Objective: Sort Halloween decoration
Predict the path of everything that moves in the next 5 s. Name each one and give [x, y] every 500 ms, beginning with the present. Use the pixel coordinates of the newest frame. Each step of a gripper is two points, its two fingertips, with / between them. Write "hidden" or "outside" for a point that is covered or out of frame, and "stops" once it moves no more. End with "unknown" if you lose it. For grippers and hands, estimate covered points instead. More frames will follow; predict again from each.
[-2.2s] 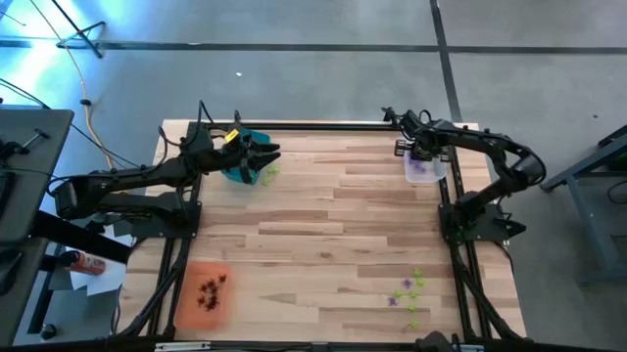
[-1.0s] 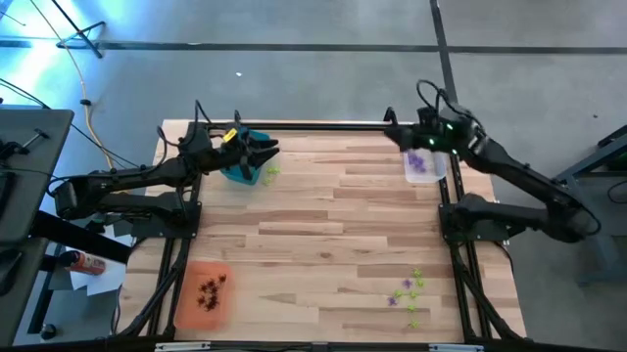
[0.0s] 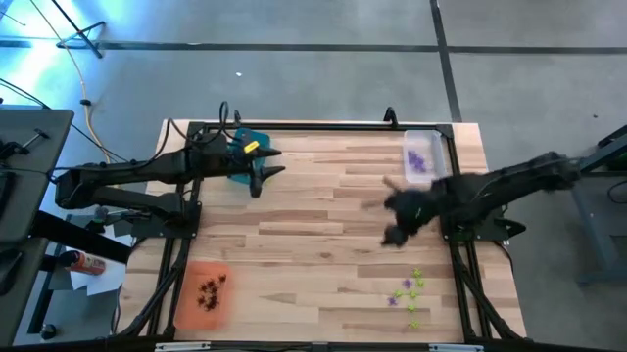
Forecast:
purple toy spider: [407, 284] [407, 284] hidden hidden [331, 215] [330, 216] [330, 216] [330, 216] hidden hidden hidden
robot's left gripper: [282, 154]/[285, 167] [280, 151]/[285, 165] [278, 146]/[283, 160] [277, 146]/[283, 159] [280, 150]/[286, 162] [301, 178]/[304, 191] [314, 209]/[314, 222] [300, 184]/[302, 196] [281, 162]/[287, 174] stops
robot's right gripper: [382, 245]/[387, 240] [406, 285]/[416, 280] [409, 286]/[409, 286] [396, 273]/[396, 273] [339, 224]/[339, 224] [339, 197]/[339, 197] [352, 194]/[352, 194] [332, 224]/[331, 213] [334, 220]/[331, 209] [334, 220]/[332, 215] [332, 212]/[332, 212]

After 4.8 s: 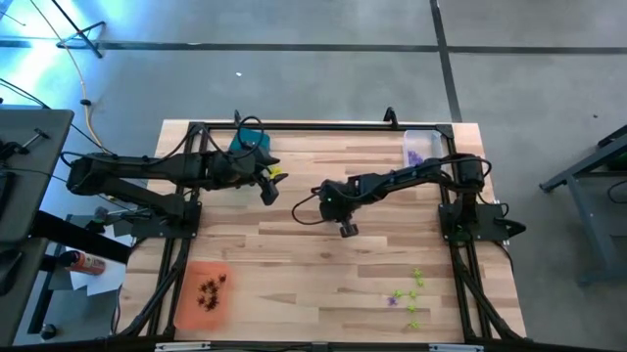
purple toy spider: hidden hidden [350, 173] [352, 171] hidden hidden hidden [415, 160] stops
robot's left gripper: [280, 162]/[287, 174] [276, 160]/[283, 173] [304, 161]/[307, 175] [324, 169]/[326, 182] [310, 156]/[313, 169] [305, 144]/[309, 155] [305, 144]/[309, 156] [305, 144]/[309, 156] [300, 143]/[303, 155] [298, 140]/[301, 152] [295, 147]/[299, 159]
robot's right gripper: [332, 217]/[332, 217] [340, 195]/[340, 195] [352, 176]/[352, 176] [353, 174]/[353, 174] [410, 154]/[410, 154] [422, 163]/[422, 163] [418, 165]/[418, 165] [418, 156]/[427, 155] [381, 149]/[383, 145] [382, 242]/[383, 235] [392, 300]/[389, 288]

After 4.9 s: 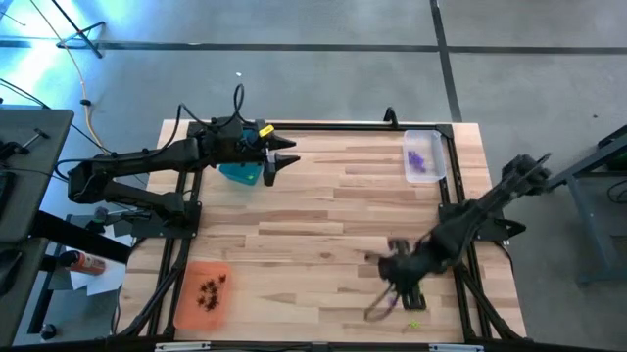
purple toy spider: [392, 301] hidden hidden hidden hidden [334, 180] [328, 178] hidden hidden [413, 155] [413, 155]
robot's left gripper: [296, 144]/[300, 157] [295, 147]/[298, 160] [294, 144]/[298, 157] [290, 150]/[295, 162] [292, 159]/[294, 171] [300, 172]/[300, 184] [302, 164]/[303, 177] stops
robot's right gripper: [393, 291]/[390, 279] [391, 309]/[388, 297] [391, 305]/[389, 296] [386, 297]/[386, 297] [373, 252]/[373, 252] [345, 203]/[345, 203] [324, 175]/[324, 175] [340, 154]/[340, 154] [425, 142]/[425, 142] [420, 152]/[420, 152] [418, 152]/[419, 152]

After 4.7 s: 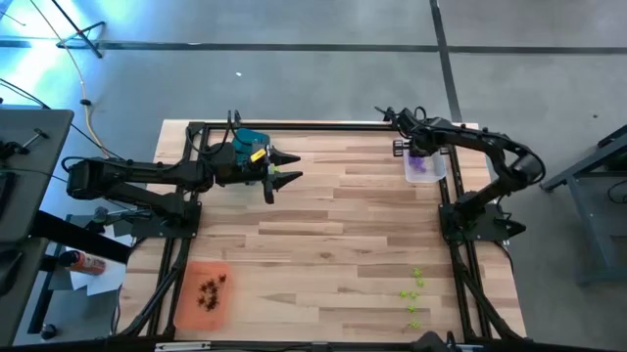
green toy spider: [417, 273] [417, 273] [417, 273] [417, 273] [417, 273] hidden hidden hidden [352, 196] [329, 195] [320, 195]
robot's left gripper: [301, 160]/[303, 173] [301, 160]/[303, 173] [289, 148]/[291, 161] [282, 148]/[285, 160] [281, 149]/[285, 160] [279, 147]/[284, 159] [279, 148]/[284, 159] [277, 145]/[282, 157] [287, 153]/[290, 165] [315, 176]/[316, 190] [319, 189]/[318, 203]
robot's right gripper: [419, 153]/[419, 153] [416, 152]/[421, 152] [402, 123]/[411, 125] [372, 137]/[376, 134] [388, 252]/[392, 247] [417, 272]/[424, 265] [417, 273]/[423, 267] [411, 253]/[411, 252] [347, 192]/[347, 192] [319, 196]/[319, 196] [319, 198]/[319, 198]

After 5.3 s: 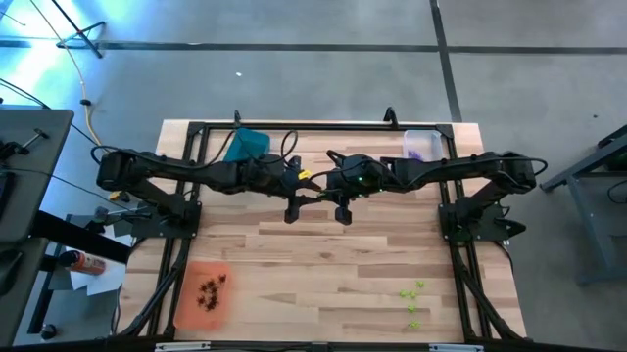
green toy spider: [320, 195] [321, 193] [321, 192] [313, 183] hidden hidden hidden hidden hidden hidden hidden
robot's left gripper: [321, 191]/[321, 201] [321, 193]/[321, 198] [321, 192]/[321, 192] [317, 186]/[317, 186] [270, 152]/[270, 152] [243, 150]/[243, 150] [243, 153]/[244, 154] [246, 136]/[254, 141] [266, 138]/[270, 144] [279, 143]/[283, 150] [280, 144]/[284, 150]
robot's right gripper: [319, 198]/[319, 198] [320, 195]/[320, 195] [319, 195]/[319, 195] [327, 198]/[328, 190] [351, 181]/[357, 168] [347, 171]/[354, 158] [347, 169]/[355, 157] [347, 182]/[353, 170] [385, 252]/[393, 243] [419, 282]/[433, 276] [421, 285]/[435, 281]

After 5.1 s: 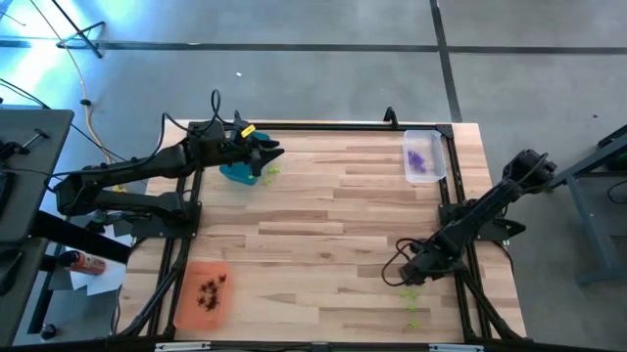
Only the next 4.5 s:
green toy spider: hidden hidden hidden [353, 206] [334, 201] [319, 193] [319, 188] stops
robot's left gripper: [280, 144]/[284, 150] [280, 144]/[284, 150] [280, 144]/[284, 150] [283, 137]/[286, 147] [311, 173]/[311, 186] [316, 178]/[316, 191] [317, 183]/[317, 187] stops
robot's right gripper: [419, 284]/[432, 280] [419, 284]/[426, 283] [422, 283]/[424, 282] [382, 235]/[382, 235] [329, 192]/[329, 192] [321, 190]/[321, 190] stops

